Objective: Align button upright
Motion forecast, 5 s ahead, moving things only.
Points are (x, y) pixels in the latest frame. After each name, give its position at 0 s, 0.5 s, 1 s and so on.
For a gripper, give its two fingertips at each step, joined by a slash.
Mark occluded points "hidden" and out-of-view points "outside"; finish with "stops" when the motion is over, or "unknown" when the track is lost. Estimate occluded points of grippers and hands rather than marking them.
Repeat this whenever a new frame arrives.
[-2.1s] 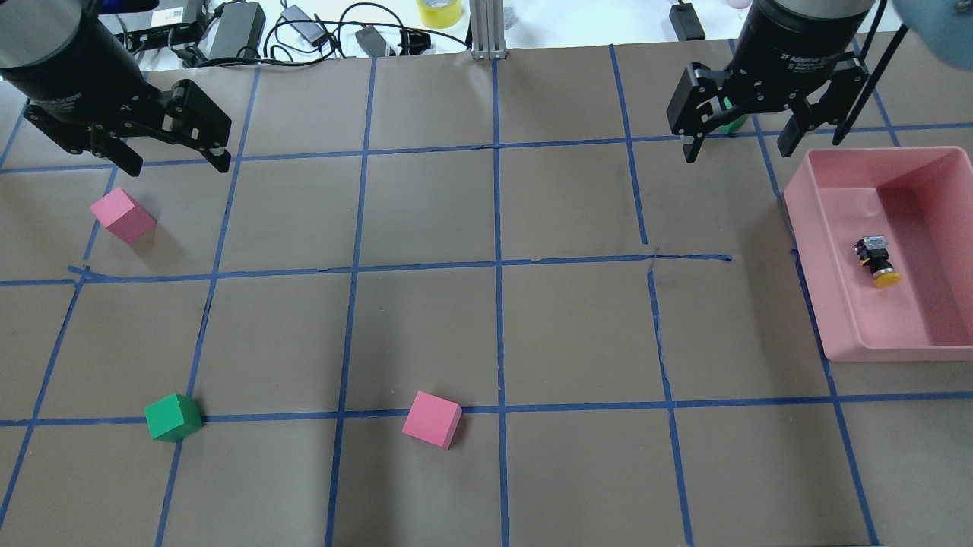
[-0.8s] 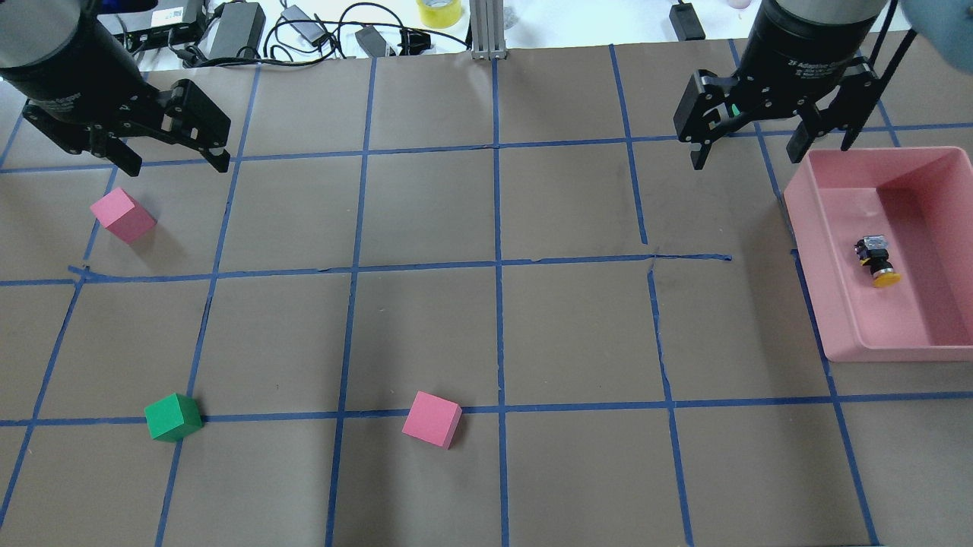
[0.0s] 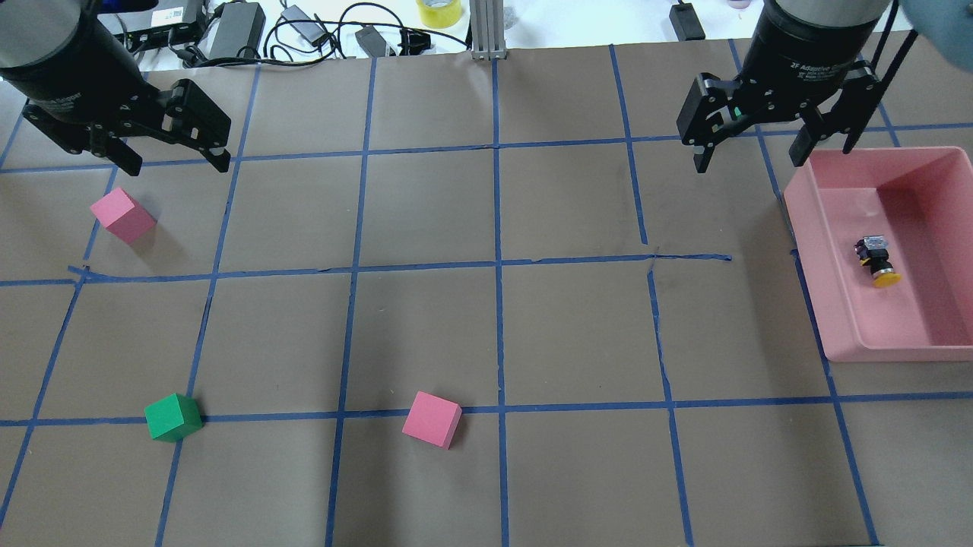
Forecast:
yellow-capped black push button: (877, 260) (877, 260) (877, 260) (877, 260) (877, 260) (877, 260) (877, 260) (877, 260) (886, 255) (904, 242) (885, 190)
robot's left gripper: (141, 169)/(224, 165) (142, 169)/(224, 165) (141, 170)/(224, 166) (140, 170)/(223, 166) (139, 169)/(221, 165) (139, 169)/(221, 165) (137, 167)/(219, 163) (138, 166)/(221, 162) (138, 166)/(221, 161) (162, 170)/(244, 162) (193, 161)/(276, 155)
robot's right gripper: (705, 165)/(793, 159) (748, 161)/(836, 158) (834, 171)/(919, 161) (895, 209)/(968, 202) (878, 238)/(945, 241) (863, 248)/(927, 253) (854, 254)/(916, 259) (865, 262)/(896, 265) (886, 256)/(906, 258) (907, 238)/(929, 240) (891, 186)/(914, 185)

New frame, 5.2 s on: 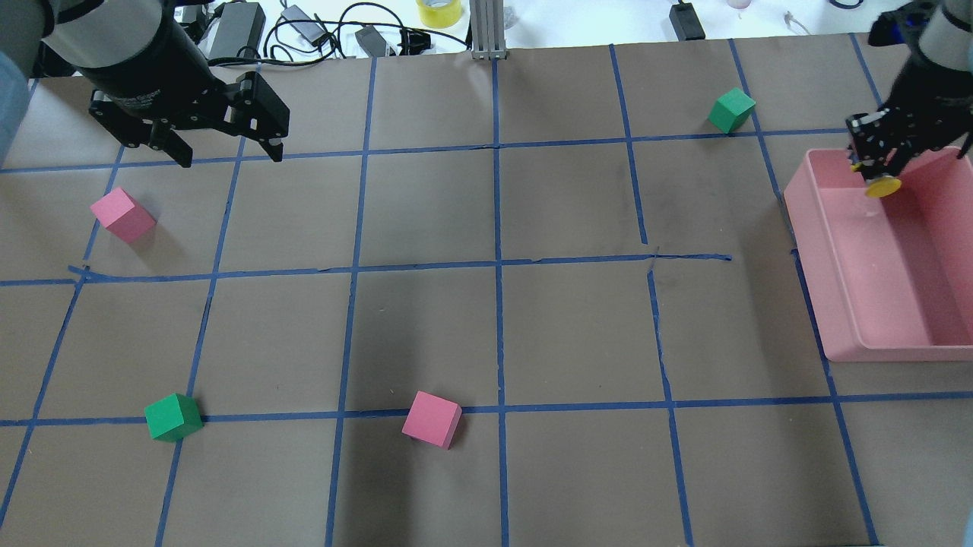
yellow-capped black push button: (877, 169) (668, 171) (561, 191) (503, 207) (489, 216) (485, 220) (482, 220) stops
robot's left gripper: (193, 160)/(276, 155) (192, 160)/(276, 155) (191, 161)/(275, 155) (189, 160)/(274, 155) (190, 161)/(274, 155) (190, 161)/(274, 156) (190, 161)/(274, 155) (190, 161)/(274, 156) (192, 164)/(276, 158) (212, 171)/(293, 165) (271, 183)/(343, 178)
robot's right gripper: (845, 163)/(869, 159) (657, 173)/(677, 169) (544, 195)/(562, 192) (494, 208)/(511, 206) (487, 217)/(503, 215) (482, 224)/(498, 222) (476, 221)/(492, 220) (458, 209)/(508, 206) (515, 184)/(574, 177) (650, 169)/(720, 146) (678, 161)/(752, 135)

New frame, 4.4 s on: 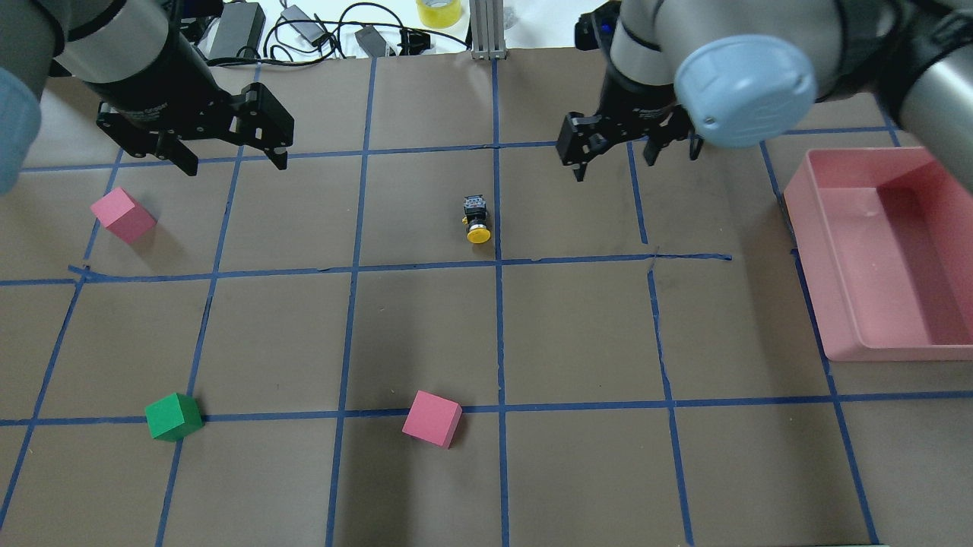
robot's left gripper: (204, 170)/(286, 163) (255, 177)/(329, 172) (311, 207)/(376, 203) (361, 226)/(418, 220) (392, 246)/(444, 238) (426, 245)/(471, 238) (445, 239)/(492, 232) (444, 236)/(494, 228) (449, 232)/(499, 225) (463, 230)/(486, 227) (466, 221)/(489, 218)
robot's right gripper: (620, 170)/(688, 152) (684, 166)/(757, 138) (654, 154)/(728, 132) (652, 144)/(734, 136) (659, 144)/(743, 136) stops

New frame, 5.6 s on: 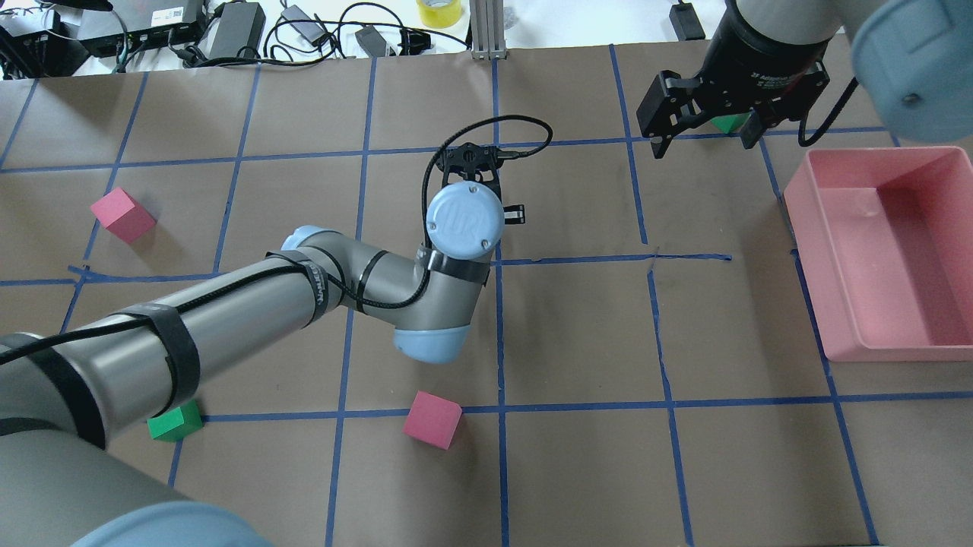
yellow-capped black push button: hidden (491, 231) (492, 234) (492, 236) (493, 236) (501, 241) (499, 249) stops
robot's left gripper: (466, 216)/(490, 214) (472, 225)/(498, 222) (483, 245)/(508, 236) (488, 245)/(508, 231) (488, 248)/(506, 231) (497, 254)/(514, 237) (493, 261)/(511, 243) (473, 258)/(513, 220) (411, 223)/(465, 189) (311, 189)/(385, 181) (241, 149)/(316, 159)
robot's right gripper: (660, 150)/(742, 141) (660, 150)/(742, 141) (660, 150)/(742, 142) (660, 151)/(742, 142) (659, 150)/(741, 142) (660, 151)/(742, 143) (668, 152)/(751, 142) (667, 157)/(750, 148) (668, 163)/(751, 154) stops

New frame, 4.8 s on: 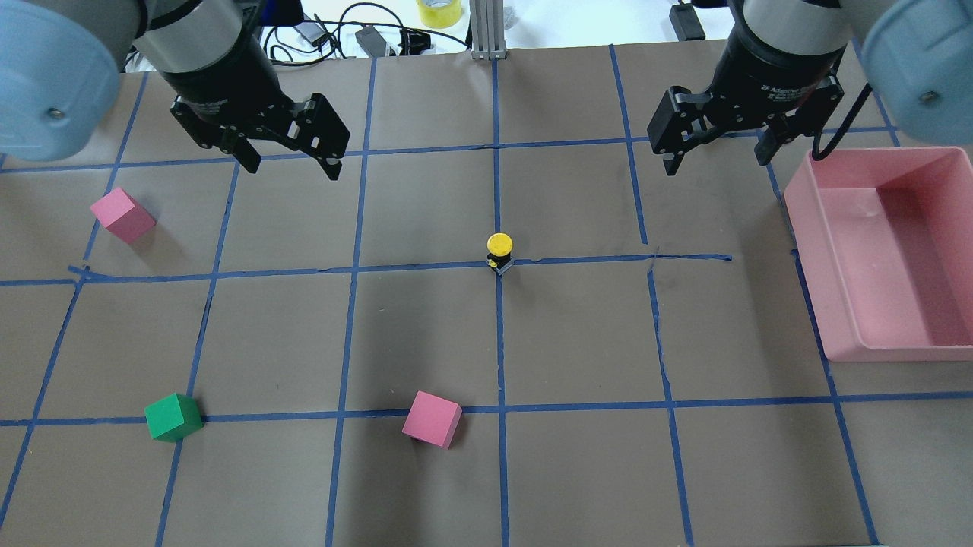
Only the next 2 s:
robot's left gripper: (260, 167)/(335, 173) (234, 144)/(309, 155) (229, 164)/(306, 170) (231, 180)/(310, 176) (230, 181)/(309, 176)

